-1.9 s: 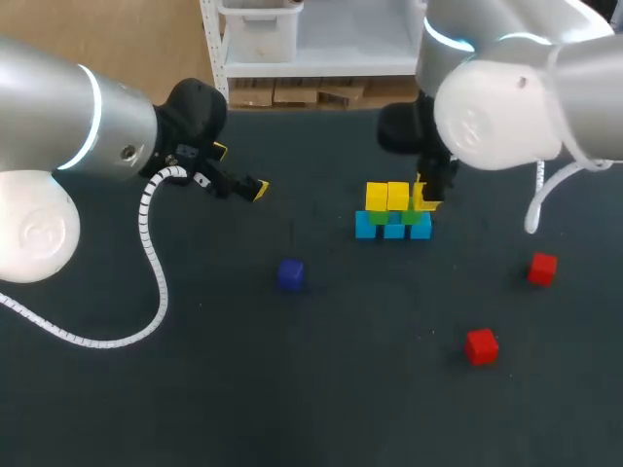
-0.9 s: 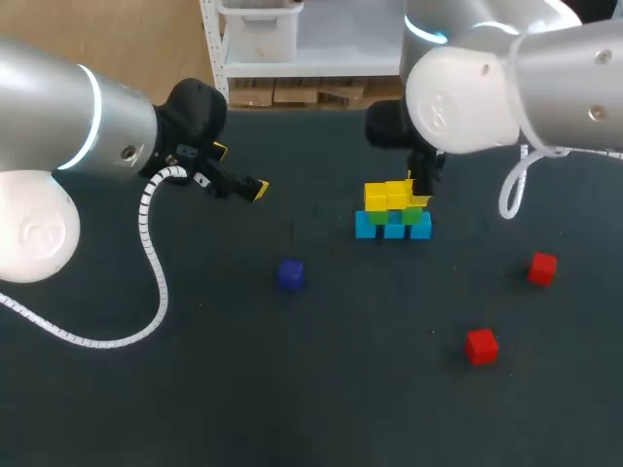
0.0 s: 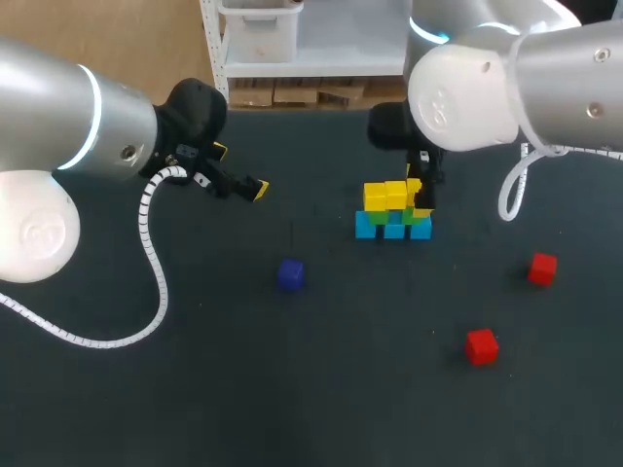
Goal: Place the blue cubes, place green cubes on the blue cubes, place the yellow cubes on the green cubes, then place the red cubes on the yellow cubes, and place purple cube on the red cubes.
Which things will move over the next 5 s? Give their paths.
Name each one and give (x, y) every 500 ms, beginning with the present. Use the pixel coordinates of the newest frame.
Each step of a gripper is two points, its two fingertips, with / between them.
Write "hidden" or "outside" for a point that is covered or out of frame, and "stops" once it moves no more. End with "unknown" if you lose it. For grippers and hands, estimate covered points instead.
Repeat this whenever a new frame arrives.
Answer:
red cube: (542, 269) (542, 269) (542, 269) (542, 269) (542, 269) (542, 269) (542, 269) (542, 269) (542, 269) (540, 265) (532, 252)
robot's right gripper: (420, 214)/(415, 182) (425, 213)/(419, 177) (427, 206)/(424, 188) (430, 213)/(426, 179) (466, 213)/(463, 169) (500, 230)/(503, 183) (532, 260)/(539, 213) (540, 288)/(545, 243) (541, 292)/(547, 251) (540, 279)/(542, 262) (536, 259)/(537, 244)

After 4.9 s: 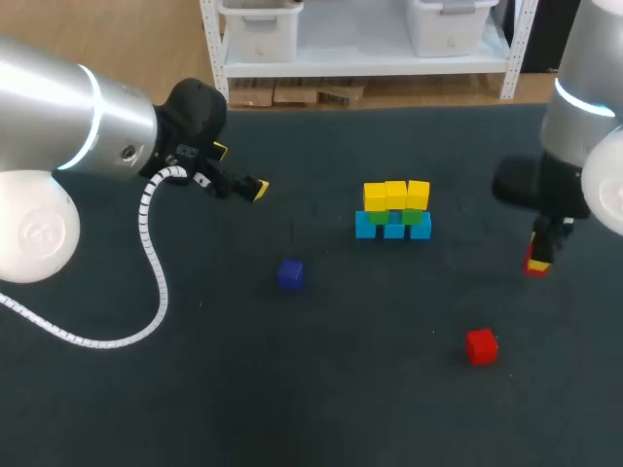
red cube: (538, 261) (508, 216) (474, 184) (441, 165) (423, 162) (411, 166) (409, 168) (410, 172) stops
robot's right gripper: (536, 267)/(538, 252) (515, 220)/(514, 202) (477, 188)/(474, 170) (441, 170)/(437, 153) (424, 167)/(420, 152) (411, 171)/(408, 157) (411, 174)/(408, 159) (412, 178)/(409, 164) (408, 180)/(405, 166) stops

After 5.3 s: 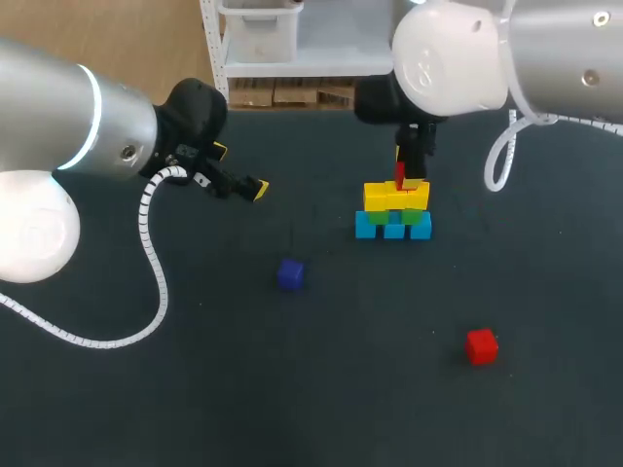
red cube: (481, 346) (481, 346) (481, 346) (481, 346) (481, 346) (481, 346) (481, 346) (481, 346) (480, 338) (473, 310) (462, 273)
robot's right gripper: (410, 185)/(404, 165) (413, 188)/(404, 148) (443, 185)/(433, 141) (472, 235)/(460, 186) (479, 287)/(467, 233) (487, 325)/(475, 270) (491, 354)/(477, 299) (493, 368)/(480, 315) (484, 349)/(479, 329) (482, 329)/(478, 311) (477, 300)/(473, 280)

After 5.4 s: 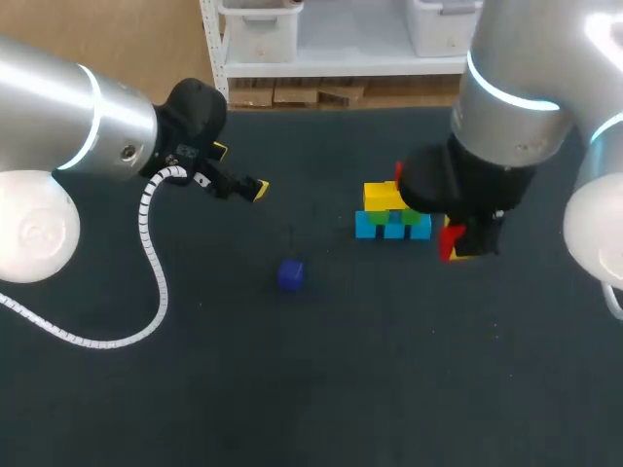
red cube: (454, 243) (436, 199) (409, 163) (392, 160) (382, 160) (382, 164) (384, 169) (384, 173) (385, 176) stops
robot's right gripper: (460, 256)/(455, 235) (440, 213)/(436, 193) (413, 175)/(410, 157) (394, 163)/(390, 148) (385, 167)/(382, 154) (384, 172)/(381, 161) (386, 177)/(383, 167) (387, 181)/(384, 171) (388, 184)/(385, 175) (389, 187)/(386, 177) (388, 182)/(384, 170)

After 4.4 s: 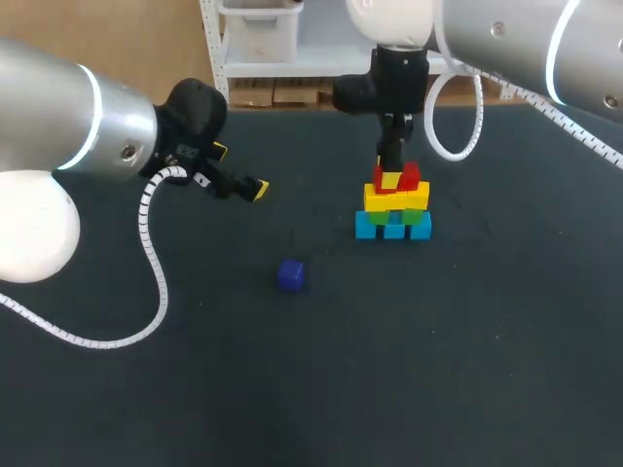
robot's right gripper: (389, 187)/(386, 177) (388, 185)/(384, 173) (389, 181)/(385, 168) (384, 175)/(375, 148) (392, 182)/(378, 144) (430, 182)/(419, 140) (460, 191)/(452, 145) (478, 206)/(473, 156) (479, 208)/(474, 157) (479, 207)/(474, 157) (496, 191)/(504, 143)

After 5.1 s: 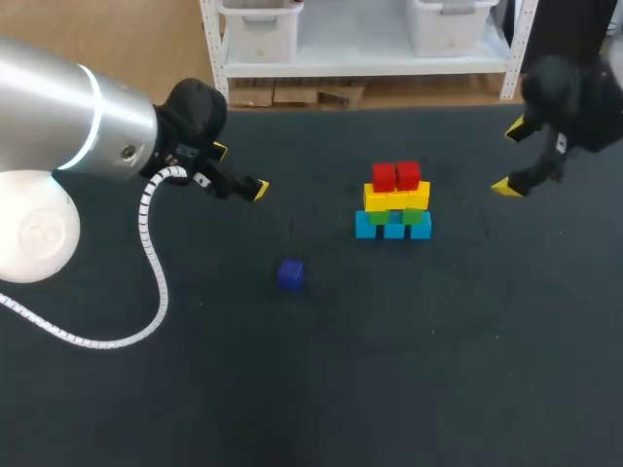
robot's left gripper: (222, 155)/(260, 188) (222, 155)/(260, 188) (222, 155)/(260, 188) (222, 155)/(260, 188) (221, 139)/(258, 178) (249, 150)/(281, 197) (271, 206)/(275, 266) (283, 229)/(268, 284) (303, 235)/(285, 284) (297, 240)/(280, 287) (287, 259)/(282, 275)
robot's right gripper: (499, 189)/(510, 140) (530, 175)/(551, 126) (536, 175)/(561, 125) stops

